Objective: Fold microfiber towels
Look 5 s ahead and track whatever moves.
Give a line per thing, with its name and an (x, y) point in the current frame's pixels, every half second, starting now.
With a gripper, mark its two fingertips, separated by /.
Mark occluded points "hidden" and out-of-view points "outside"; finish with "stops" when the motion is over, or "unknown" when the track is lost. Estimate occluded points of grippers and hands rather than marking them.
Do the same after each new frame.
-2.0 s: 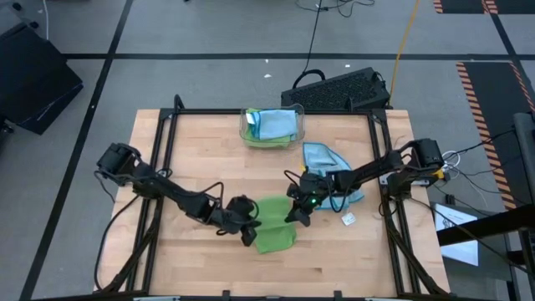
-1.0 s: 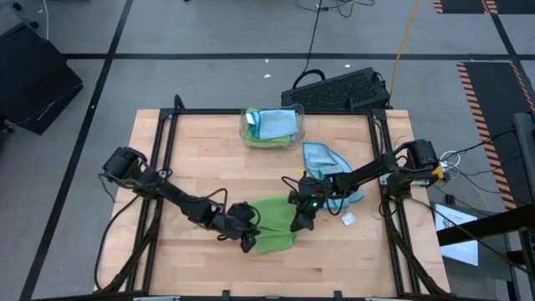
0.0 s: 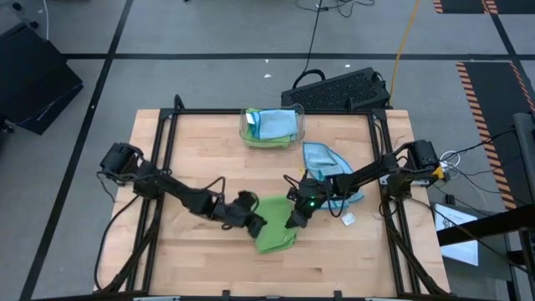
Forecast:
green microfiber towel: (273, 224) (273, 224) (272, 224) (271, 223) (270, 222) (270, 222) (269, 222) (267, 211) (263, 208) (263, 213) (265, 216)
robot's left gripper: (264, 221)/(267, 225) (250, 200)/(261, 205) (245, 199)/(257, 207) (247, 200)/(255, 209) (250, 204)/(251, 205) (251, 204)/(251, 205) (252, 203)/(252, 203) (253, 191)/(254, 191) (248, 191)/(248, 192) (247, 211)/(247, 211) (253, 222)/(253, 224)
robot's right gripper: (284, 227)/(286, 224) (284, 199)/(289, 198) (282, 195)/(288, 192) (285, 196)/(290, 192) (278, 193)/(280, 185) (278, 197)/(283, 189) (279, 206)/(282, 200) (280, 194)/(280, 194) (277, 187)/(277, 187) (276, 205)/(276, 204) (276, 208)/(277, 205)

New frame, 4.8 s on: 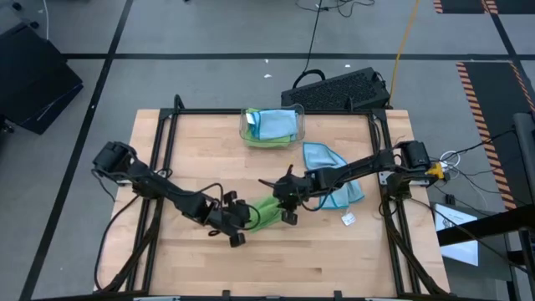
green microfiber towel: (264, 215) (267, 217) (268, 217) (268, 217) (267, 217) (263, 218) (260, 219) (260, 219) (261, 219) (261, 219) (262, 201)
robot's left gripper: (251, 219)/(252, 221) (256, 225)/(257, 231) (256, 210)/(259, 218) (249, 219)/(258, 221) (274, 211)/(276, 214) (265, 218)/(266, 220) (262, 209)/(264, 212) (255, 217)/(257, 220) (256, 219)/(258, 221) (256, 218)/(258, 221) (243, 205)/(247, 208)
robot's right gripper: (277, 206)/(277, 206) (280, 215)/(280, 207) (287, 216)/(287, 205) (286, 209)/(291, 201) (282, 210)/(293, 206) (278, 205)/(291, 203) (277, 205)/(289, 203) (266, 208)/(278, 205) (264, 216)/(273, 213) (266, 213)/(268, 212) (264, 194)/(265, 194)

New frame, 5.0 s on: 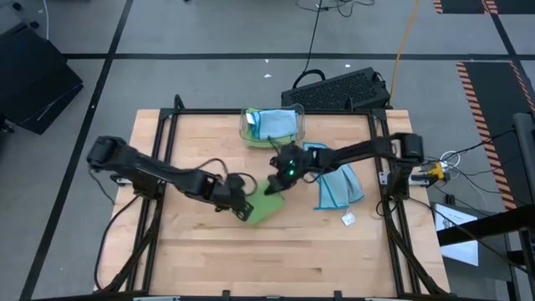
green microfiber towel: (262, 201) (273, 134) (281, 107) (284, 86) (264, 90) (262, 101) (261, 111) (261, 117) (262, 119) (268, 119) (273, 121)
robot's left gripper: (243, 205)/(247, 208) (238, 175)/(248, 175) (270, 138)/(274, 134) (272, 136)/(274, 132) (258, 141)/(260, 141) (232, 128)/(236, 130) (224, 129)/(227, 132) stops
robot's right gripper: (264, 194)/(265, 194) (279, 132)/(279, 132) (299, 92)/(299, 92) (294, 76)/(294, 77) (270, 81)/(270, 81) (267, 93)/(267, 93) (264, 104)/(264, 105) (258, 104)/(258, 104) (268, 110)/(269, 111) (278, 112)/(279, 112) (283, 113)/(290, 115)

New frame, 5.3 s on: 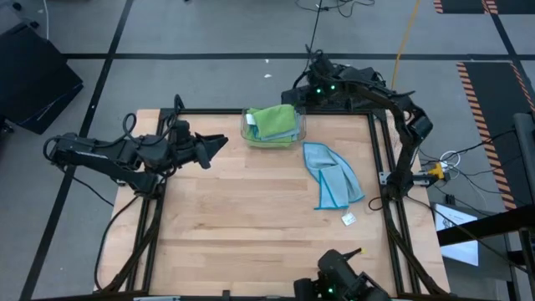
robot's left gripper: (225, 135)/(228, 138) (224, 132)/(228, 136) (222, 121)/(226, 123) (221, 121)/(226, 122) (221, 120)/(226, 122) (224, 125)/(229, 128) (225, 130)/(230, 134) (227, 145)/(231, 150) (232, 151)/(237, 155) (243, 162)/(248, 167) (250, 163)/(255, 168)
robot's right gripper: (295, 108)/(303, 109) (280, 110)/(283, 110) (280, 116)/(280, 116) (284, 123)/(284, 123) (271, 118)/(271, 118) (272, 126)/(272, 126) (306, 130)/(306, 130) (340, 164)/(343, 162) (338, 203)/(341, 196) (339, 218)/(337, 209) (342, 210)/(341, 200)

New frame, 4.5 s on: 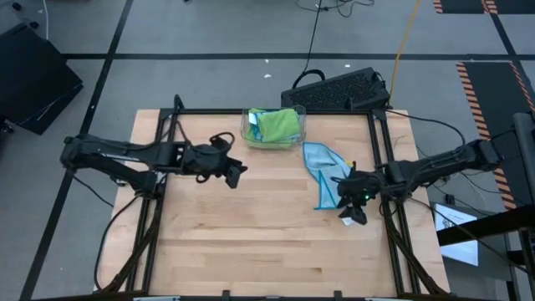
blue microfiber towel with tag: (333, 176) (333, 176) (332, 176) (330, 178) (318, 195) (308, 196) (302, 181) (306, 182) (309, 181) (298, 165) (302, 173)
robot's left gripper: (243, 162)/(248, 167) (250, 163)/(255, 168) (248, 157)/(254, 162) (250, 156)/(255, 161) (255, 153)/(260, 157) (280, 159)/(287, 169) (277, 172)/(286, 187) (278, 184)/(282, 194) (268, 191)/(273, 196) (262, 190)/(267, 191) (257, 166)/(264, 171)
robot's right gripper: (339, 218)/(337, 209) (342, 210)/(341, 200) (339, 212)/(338, 203) (336, 209)/(336, 208) (324, 195)/(324, 195) (322, 161)/(322, 161) (317, 149)/(317, 149) (318, 151)/(318, 151) (321, 160)/(321, 160) (304, 140)/(304, 140) (347, 173)/(347, 173)

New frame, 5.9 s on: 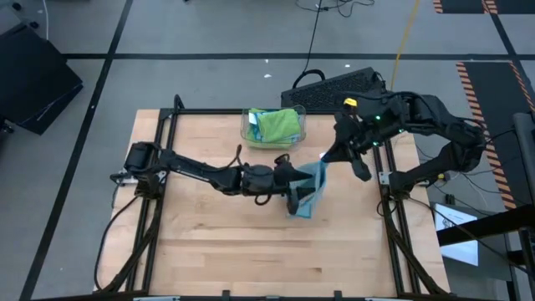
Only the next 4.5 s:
blue microfiber towel with tag: (308, 187) (308, 182) (308, 178) (306, 172) (302, 164) (298, 156) (309, 166) (312, 164) (311, 160) (311, 156)
robot's left gripper: (312, 176)/(317, 188) (301, 183)/(305, 197) (296, 178)/(303, 190) (297, 178)/(304, 191) (298, 212)/(302, 225) (284, 192)/(292, 203) (295, 171)/(302, 184) (307, 168)/(311, 181) (305, 178)/(306, 182) (303, 188)/(303, 188)
robot's right gripper: (324, 161)/(324, 161) (316, 148)/(316, 148) (312, 143)/(312, 143) (312, 143)/(312, 143) (310, 131)/(310, 131) (315, 125)/(315, 125) (315, 123)/(315, 123) (315, 128)/(315, 128) (316, 121)/(316, 121) (324, 119)/(324, 119)

